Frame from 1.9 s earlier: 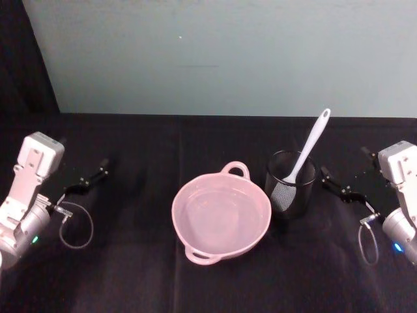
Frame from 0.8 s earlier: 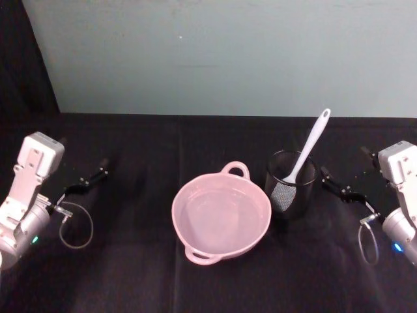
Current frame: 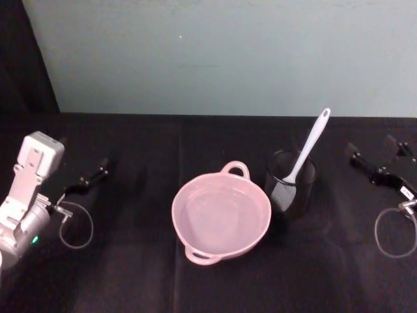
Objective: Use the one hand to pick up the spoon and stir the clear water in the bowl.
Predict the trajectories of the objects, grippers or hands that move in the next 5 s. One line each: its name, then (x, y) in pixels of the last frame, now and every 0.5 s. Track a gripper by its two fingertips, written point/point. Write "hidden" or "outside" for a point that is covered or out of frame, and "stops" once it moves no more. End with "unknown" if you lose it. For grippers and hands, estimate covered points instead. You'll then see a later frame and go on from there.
white silicone spatula: (300, 162) (300, 162) (300, 162) (300, 162) (300, 162) (300, 162) (300, 162) (299, 162) (303, 146) (310, 120) (307, 101)
robot's right gripper: (348, 151)/(384, 142) (333, 138)/(355, 143) (310, 132)/(331, 139) (302, 132)/(322, 137) (300, 130)/(320, 135) (298, 129)/(318, 134) (300, 129)/(316, 133) (306, 131)/(312, 133) (309, 132)/(312, 133) (329, 100)/(333, 99) (312, 64)/(316, 61)

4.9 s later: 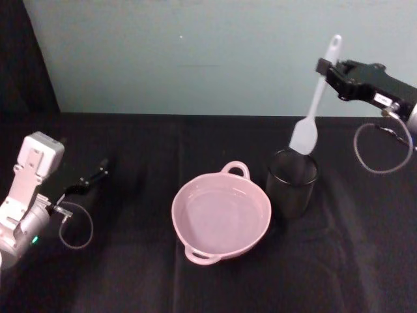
white silicone spatula: (316, 99) (270, 107) (251, 123) (239, 142) (230, 159) (234, 172) (216, 186) (198, 170) (222, 155) (214, 156) (206, 158)
robot's right gripper: (318, 67)/(322, 65) (267, 75)/(271, 72) (233, 120)/(237, 116) (225, 133)/(228, 130) (227, 134)/(230, 130) (233, 148)/(236, 144) (208, 169)/(211, 164) (188, 151)/(192, 146) (210, 134)/(214, 130) (217, 150)/(221, 146) (186, 152)/(189, 148)

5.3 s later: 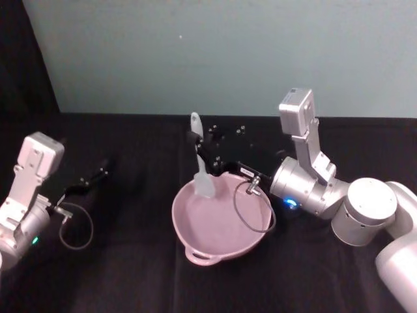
white silicone spatula: (201, 158) (202, 170) (204, 182) (213, 175) (228, 156) (228, 174) (210, 189) (202, 176) (225, 161) (234, 173) (216, 185)
robot's right gripper: (191, 137)/(195, 132) (222, 134)/(225, 130) (211, 164)/(214, 159) (187, 153)/(191, 148) (222, 134)/(226, 130) (232, 153)/(236, 149) (200, 171)/(204, 167) (188, 155)/(192, 150) (218, 137)/(222, 133) (227, 153)/(231, 149) (204, 168)/(208, 164)

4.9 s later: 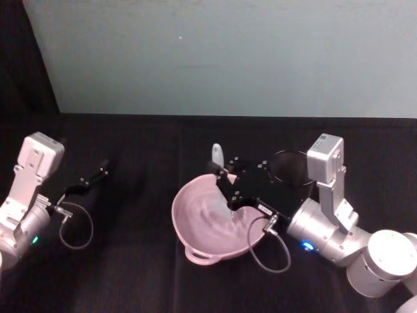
white silicone spatula: (220, 186) (197, 179) (221, 172) (237, 166) (222, 168) (208, 170) (211, 166) (229, 170) (213, 188) (195, 176) (221, 160)
robot's right gripper: (211, 167)/(215, 163) (187, 159)/(191, 155) (207, 137)/(211, 133) (232, 146)/(236, 142) (211, 167)/(215, 163) (182, 164)/(186, 159) (200, 140)/(204, 136) (222, 146)/(226, 143) (202, 165)/(206, 161) (183, 153)/(187, 149) (212, 135)/(216, 132)

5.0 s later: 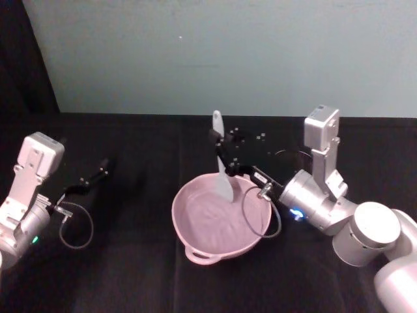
white silicone spatula: (221, 160) (230, 173) (225, 171) (254, 140) (306, 116) (322, 122) (315, 136) (308, 151) (305, 157) (303, 161) (302, 161)
robot's right gripper: (212, 135)/(216, 132) (223, 148)/(227, 145) (219, 144)/(222, 141) (255, 108)/(259, 105) (321, 78)/(325, 77) (336, 88)/(339, 88) (328, 105)/(331, 105) (321, 120)/(324, 121) (317, 128)/(320, 128) (313, 129)/(317, 130) (311, 129)/(315, 130)

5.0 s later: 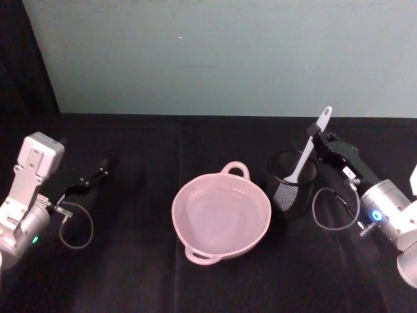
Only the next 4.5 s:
robot's right gripper: (311, 129)/(315, 130) (310, 129)/(313, 129) (304, 128)/(316, 128) (299, 128)/(322, 129) (296, 130)/(323, 130) (304, 141)/(340, 131) (324, 149)/(365, 136) (373, 162)/outside (378, 163)/outside (377, 163)/outside

